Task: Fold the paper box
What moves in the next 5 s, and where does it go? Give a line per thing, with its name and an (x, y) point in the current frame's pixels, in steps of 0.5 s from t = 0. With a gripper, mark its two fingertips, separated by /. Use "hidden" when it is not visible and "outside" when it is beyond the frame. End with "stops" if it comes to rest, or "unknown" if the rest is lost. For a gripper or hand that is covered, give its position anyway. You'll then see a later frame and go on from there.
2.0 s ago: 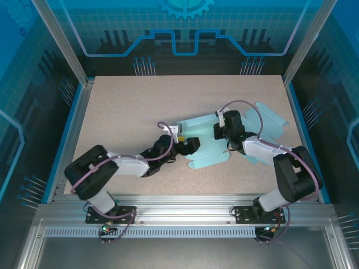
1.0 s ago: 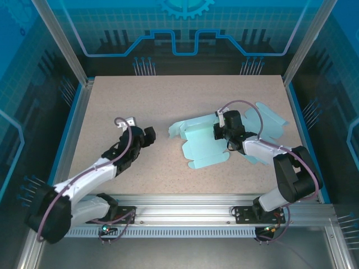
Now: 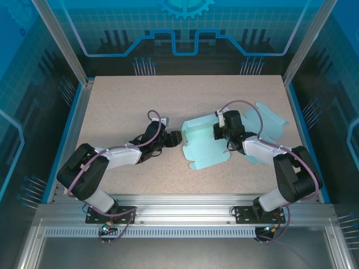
light blue paper box: (204, 141) (203, 140) (202, 139) (200, 137) (198, 135) (194, 134) (194, 137) (196, 141) (196, 140) (198, 153) (198, 155)
robot's left gripper: (168, 136)/(179, 135) (177, 136)/(188, 137) (180, 129)/(188, 131) (181, 123)/(182, 124) (179, 121)/(180, 121) (175, 119)/(176, 118) (175, 120)/(181, 119) (170, 119)/(182, 119) (158, 129)/(174, 130) (143, 129)/(160, 127) (136, 132)/(153, 129)
robot's right gripper: (217, 125)/(217, 125) (216, 124)/(217, 124) (216, 125)/(216, 125) (215, 125)/(215, 124) (213, 123)/(214, 122) (208, 122)/(209, 121) (209, 123)/(210, 123) (209, 125)/(210, 125) (210, 126)/(210, 126) (206, 133)/(207, 133) (207, 141)/(208, 141)

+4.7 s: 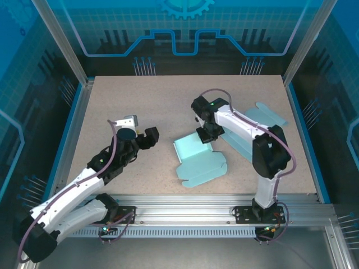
light blue paper box: (199, 159) (197, 153) (196, 146) (196, 146) (198, 145) (193, 146) (189, 147) (188, 147) (188, 147) (188, 147) (188, 144)
robot's left gripper: (138, 131)/(154, 129) (136, 132)/(152, 129) (135, 132)/(152, 129) (136, 132)/(152, 129) (136, 130)/(152, 127) (137, 131)/(153, 128) (137, 132)/(153, 130) (136, 133)/(153, 131) (137, 131)/(154, 131) (146, 138)/(159, 138) (154, 145)/(164, 144)
robot's right gripper: (208, 141)/(209, 141) (205, 141)/(206, 140) (204, 140)/(205, 140) (207, 139)/(209, 138) (209, 138)/(211, 137) (202, 139)/(209, 132) (196, 139)/(210, 126) (191, 121)/(209, 109) (225, 132)/(250, 126) (219, 164)/(240, 165) (207, 158)/(216, 159)

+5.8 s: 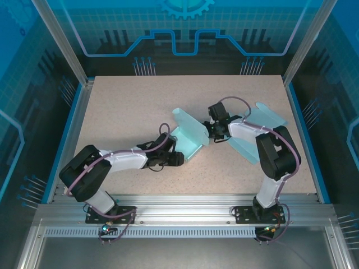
light blue paper box: (188, 136) (188, 135) (188, 134) (190, 134) (193, 133) (194, 133) (194, 133) (194, 133) (194, 132) (194, 131) (191, 125)
robot's left gripper: (172, 159)/(181, 160) (155, 138)/(166, 136) (151, 137)/(158, 135) (161, 145)/(167, 143) (174, 158)/(180, 156) (152, 133)/(163, 133) (159, 127)/(170, 130) (164, 126)/(173, 130) (169, 124)/(174, 127) (173, 124)/(174, 124) (175, 120)/(175, 120)
robot's right gripper: (202, 132)/(209, 134) (222, 130)/(231, 132) (212, 159)/(220, 160) (199, 154)/(208, 155) (212, 142)/(223, 143) (222, 134)/(243, 136) (216, 132)/(236, 131) (210, 125)/(225, 122) (209, 123)/(219, 121) (209, 122)/(213, 121) (209, 122)/(210, 122)

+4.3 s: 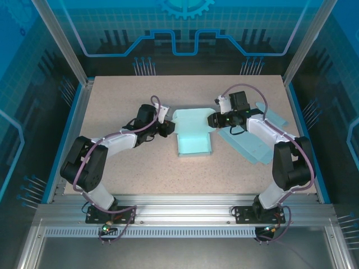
light blue paper box: (194, 132) (193, 129) (187, 119) (187, 123) (186, 126) (186, 129) (187, 132) (188, 135) stops
robot's left gripper: (171, 124)/(175, 125) (175, 122)/(176, 122) (171, 113)/(172, 113) (171, 115)/(171, 115) (172, 119)/(172, 119) (172, 126)/(173, 126) (171, 137)/(173, 137) (164, 139)/(173, 139) (147, 141)/(163, 141) (147, 122)/(167, 122) (156, 118)/(175, 118)
robot's right gripper: (209, 121)/(215, 120) (210, 123)/(211, 123) (205, 113)/(205, 113) (200, 113)/(203, 112) (200, 119)/(203, 118) (201, 126)/(203, 126) (201, 135)/(203, 135) (202, 138)/(205, 137) (198, 140)/(208, 138) (203, 134)/(225, 129) (199, 124)/(220, 121)

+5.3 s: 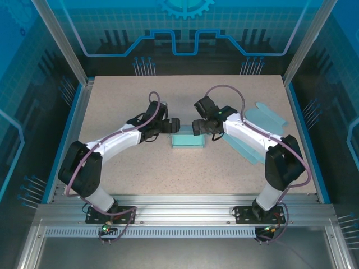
robot's left gripper: (157, 124)/(175, 124) (158, 138)/(173, 137) (160, 140)/(173, 138) (161, 139)/(172, 137) (163, 135)/(172, 133) (165, 137)/(170, 135) (167, 137)/(170, 135) (168, 135)/(170, 134) (166, 135)/(169, 134) (161, 136)/(165, 134) (159, 137)/(163, 134)
robot's right gripper: (199, 129)/(219, 127) (199, 138)/(218, 136) (198, 141)/(217, 139) (198, 140)/(218, 138) (197, 137)/(215, 140) (194, 139)/(209, 144) (192, 138)/(207, 144) (189, 134)/(200, 141) (183, 132)/(190, 137) stops

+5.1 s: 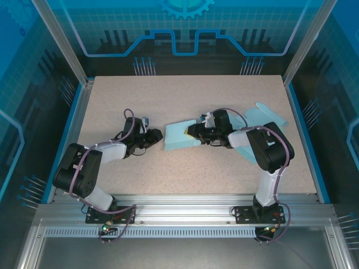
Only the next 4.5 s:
light blue paper box: (182, 135) (186, 133) (188, 133) (188, 133) (190, 133) (188, 131) (188, 134) (188, 139) (188, 144) (188, 147)
robot's left gripper: (158, 138)/(162, 135) (156, 130)/(166, 136) (170, 138)/(179, 158) (174, 133)/(182, 152) (175, 130)/(182, 145) (177, 133)/(180, 142) (177, 136)/(180, 143) (178, 143)/(179, 151) (177, 151)/(178, 158) (178, 145)/(180, 154)
robot's right gripper: (185, 133)/(189, 137) (190, 131)/(193, 136) (193, 130)/(196, 136) (192, 132)/(195, 138) (192, 132)/(195, 137) (192, 129)/(195, 135) (192, 130)/(196, 137) (202, 126)/(210, 137) (213, 126)/(223, 137) (219, 129)/(233, 136)

